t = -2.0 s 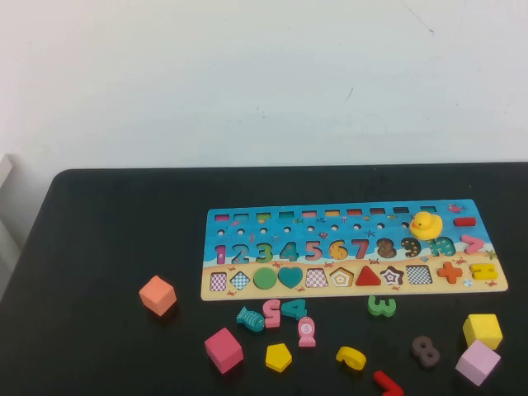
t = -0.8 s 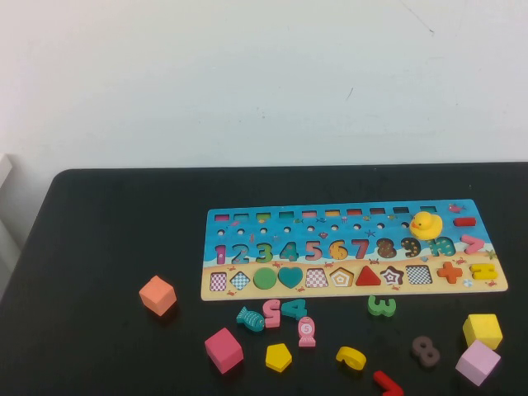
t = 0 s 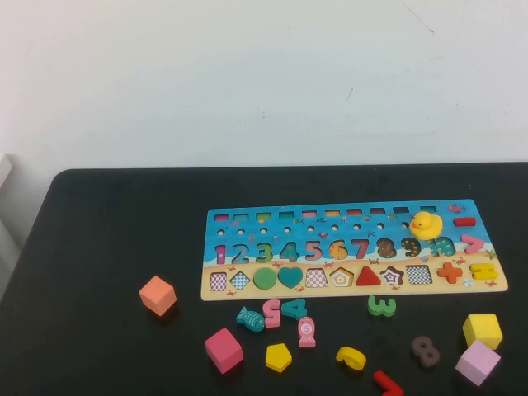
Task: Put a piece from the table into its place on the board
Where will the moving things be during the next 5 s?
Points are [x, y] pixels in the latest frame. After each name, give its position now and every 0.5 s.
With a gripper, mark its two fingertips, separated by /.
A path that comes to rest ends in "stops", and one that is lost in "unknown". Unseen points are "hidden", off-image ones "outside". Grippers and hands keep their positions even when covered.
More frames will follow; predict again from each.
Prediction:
yellow pentagon piece: [278, 357] [278, 357] [278, 357] [278, 357] [278, 357] [278, 357] [278, 357] [278, 357] [278, 358] [278, 358] [280, 346]
black robot gripper: outside outside outside outside [69, 325]/[59, 388] [153, 271]/[137, 330] [210, 304]/[228, 348] [240, 310]/[269, 336] [255, 326]/[282, 347] [266, 345]/[288, 364] [270, 337]/[290, 356]

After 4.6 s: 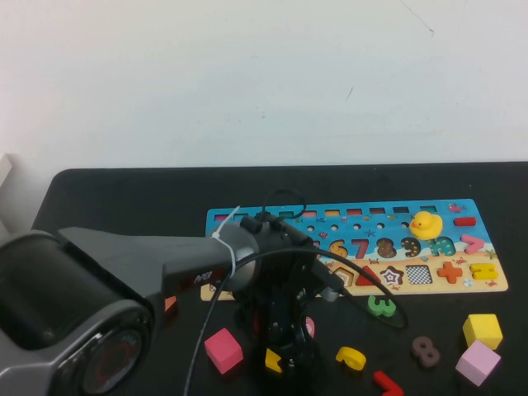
yellow pentagon piece: [278, 358] [280, 343] [282, 328] [295, 296] [305, 284] [319, 285] [339, 279] [341, 277] stops
black robot gripper: [268, 348]/[289, 367] [271, 334]/[291, 353] [273, 319]/[293, 339] [285, 288]/[304, 307] [295, 276]/[315, 296] [310, 277]/[329, 297] [329, 271]/[348, 289] [331, 269]/[351, 287] stops

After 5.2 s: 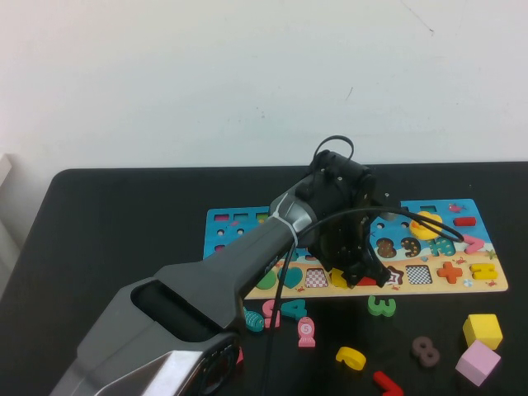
black robot gripper: [330, 268]/[351, 286] [332, 266]/[350, 280] [335, 264]/[348, 275] [337, 262]/[346, 269] [334, 272]/[342, 278] [341, 263]/[349, 269] [350, 255]/[358, 260] [354, 262]/[362, 267] [346, 282]/[354, 288] [340, 290]/[348, 295] [331, 284]/[339, 289]

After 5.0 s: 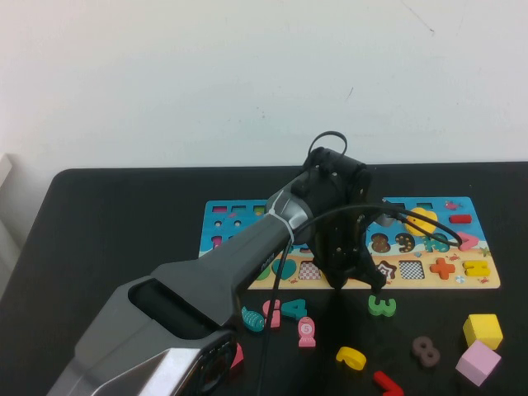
black robot gripper: [331, 284]/[339, 289] [331, 284]/[339, 289] [336, 280]/[344, 285] [337, 271]/[345, 277] [325, 263]/[333, 268] [319, 278]/[327, 284] [319, 286]/[327, 291] [325, 283]/[333, 288] [331, 284]/[339, 289] [343, 204]/[355, 210] [346, 168]/[362, 176]

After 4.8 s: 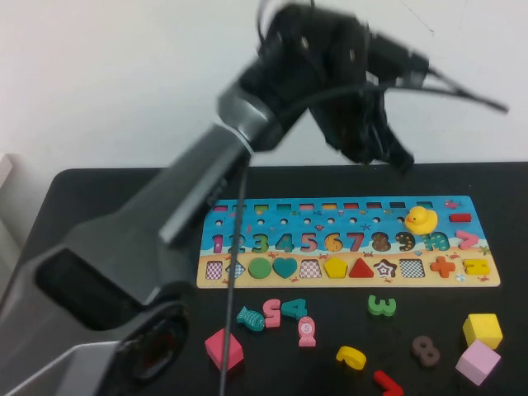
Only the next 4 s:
black robot gripper: [350, 156]/[365, 163] [340, 186]/[358, 196] [302, 209]/[323, 221] [169, 214]/[188, 232] [99, 246]/[114, 320] outside outside outside outside

